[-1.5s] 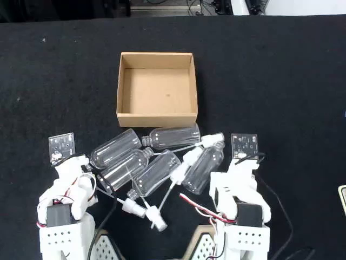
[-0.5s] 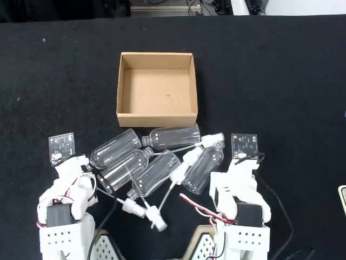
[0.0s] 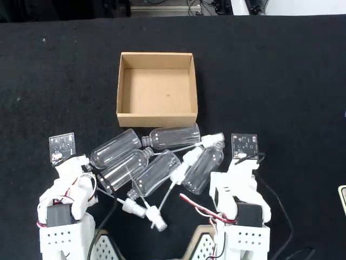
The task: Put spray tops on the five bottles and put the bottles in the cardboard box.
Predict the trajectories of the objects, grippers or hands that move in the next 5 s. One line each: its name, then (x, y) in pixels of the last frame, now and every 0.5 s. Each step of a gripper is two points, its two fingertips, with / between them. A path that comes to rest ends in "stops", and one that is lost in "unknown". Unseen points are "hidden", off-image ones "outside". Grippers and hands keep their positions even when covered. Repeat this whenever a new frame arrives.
clear plastic bottle: (115, 149) (115, 149) (115, 149) (115, 149) (115, 149) (115, 149) (115, 149) (107, 146) (94, 141) (58, 137) (15, 154)
left gripper: (91, 181)/(85, 180) (92, 174)/(79, 175) (93, 167)/(73, 170) (99, 163)/(78, 161) (108, 160)/(87, 150) (114, 161)/(95, 144) (117, 165)/(101, 144) (110, 165)/(95, 142) (96, 161)/(81, 136) (66, 153)/(44, 136) (39, 152)/(10, 165)

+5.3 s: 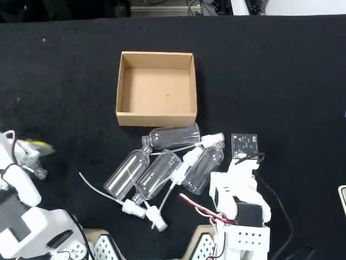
clear plastic bottle: (19, 159) (19, 160) (18, 168) (17, 173) (17, 160) (19, 156) (21, 154) (22, 153) (18, 167) (13, 173) (14, 173)
left gripper: (54, 148)/(16, 171) (24, 127)/(4, 168) outside outside (19, 174)/(6, 141) (22, 174)/(8, 143) (25, 174)/(10, 145) (28, 174)/(12, 147) (27, 184)/(6, 162) (28, 179)/(3, 162) (34, 177)/(5, 161)

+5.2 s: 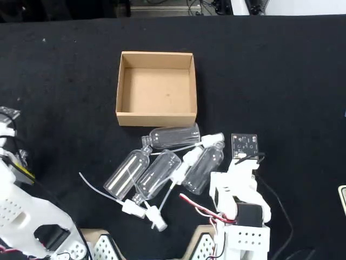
clear plastic bottle: (13, 172) (12, 172) (19, 158) (31, 149) (42, 153) (39, 144) (26, 157) stops
clear plastic bottle: (158, 175) (158, 175) (158, 175) (158, 175) (158, 175) (158, 175) (158, 175) (158, 175) (159, 168) stops
left gripper: (35, 180)/(4, 163) (31, 183)/(3, 165) (37, 171)/(10, 152) (44, 147)/(19, 144) (50, 133)/(27, 149) (41, 117)/(23, 134) (21, 134)/(5, 152) stops
right gripper: (229, 181)/(235, 181) (229, 181)/(235, 181) (229, 181)/(235, 181) (223, 178)/(228, 177) (214, 174)/(220, 171) (158, 198)/(162, 190) (137, 216)/(143, 198) (133, 221)/(137, 200) (131, 214)/(137, 199) (131, 214)/(137, 200) (129, 219)/(134, 205)

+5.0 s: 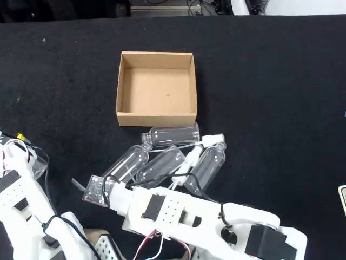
clear plastic bottle: (26, 157) (26, 157) (35, 155) (38, 154) stops
white spray top with tube: (119, 206) (129, 191) (255, 120) hidden hidden (285, 167) (282, 162) hidden (309, 173) (302, 183) hidden
left gripper: (21, 134)/(5, 152) (21, 134)/(5, 152) (32, 133)/(15, 150) (37, 131)/(19, 148) stops
right gripper: (129, 219)/(134, 205) (138, 204)/(145, 191) (250, 135)/(265, 135) (288, 165)/(299, 173) (281, 161)/(294, 162) (276, 174)/(284, 164) (277, 174)/(276, 163) (281, 173)/(292, 168) (290, 176)/(301, 167) (288, 179)/(299, 169) (288, 180)/(299, 170)

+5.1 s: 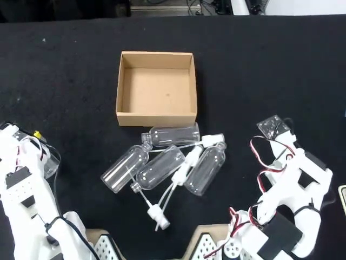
clear plastic bottle: (38, 154) (38, 155) (43, 151) (54, 141) (56, 136) (66, 122) (88, 123) (105, 124) (115, 127) (125, 129) (125, 129)
white spray top with tube: hidden hidden hidden hidden (184, 75) (148, 45) (142, 42) (138, 47) (135, 61) (132, 75) (134, 92)
left gripper: (37, 131)/(19, 148) (36, 131)/(19, 148) (44, 127)/(24, 143) (60, 120)/(37, 133) (63, 115)/(39, 128) (74, 101)/(48, 112) (103, 105)/(76, 106) (124, 108)/(98, 103) (135, 113)/(110, 105) (146, 117)/(121, 107) (147, 117)/(121, 107)
right gripper: (288, 180)/(299, 171) (288, 182)/(299, 172) (285, 170)/(296, 161) (259, 134)/(274, 127) (172, 76)/(194, 70) (134, 43)/(158, 35) (129, 39)/(154, 30) (125, 42)/(150, 33) (122, 56)/(146, 46) (118, 71)/(143, 60) (127, 80)/(151, 68)

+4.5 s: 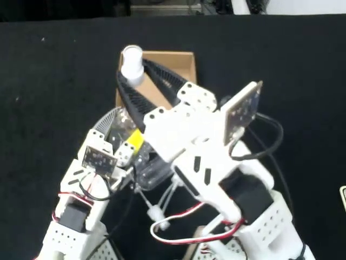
clear plastic bottle: (159, 168) (159, 168) (159, 168) (159, 168) (159, 168) (159, 168) (159, 168) (159, 171) (157, 177) (156, 180) (156, 182)
clear plastic bottle: hidden hidden hidden (172, 135) (172, 135) (172, 136) (172, 136) (171, 138) (171, 143) (171, 146) (170, 148)
white spray top with tube: (132, 75) (134, 92) (135, 108) stops
white spray top with tube: (151, 207) (151, 207) (151, 207) (151, 207) (151, 207) (151, 207) (151, 207) (151, 207) (148, 210) (142, 212) (140, 213)
white spray top with tube: (187, 165) (187, 165) (187, 165) (187, 165) (187, 165) (187, 165) (187, 165) (187, 166) (188, 167) (192, 171) (193, 172)
open cardboard box: (157, 89) (157, 89) (157, 89) (157, 89) (157, 89) (156, 89) (155, 89) (155, 91) (156, 96) (157, 98) (159, 101)
right gripper: (118, 71)/(143, 60) (127, 80)/(151, 68) (136, 90)/(158, 76) (191, 74)/(218, 67) (191, 90)/(219, 91) (190, 96)/(214, 94) (188, 101)/(208, 96) (189, 103)/(199, 98) (190, 107)/(197, 103) (191, 110)/(197, 106) (192, 110)/(198, 106)

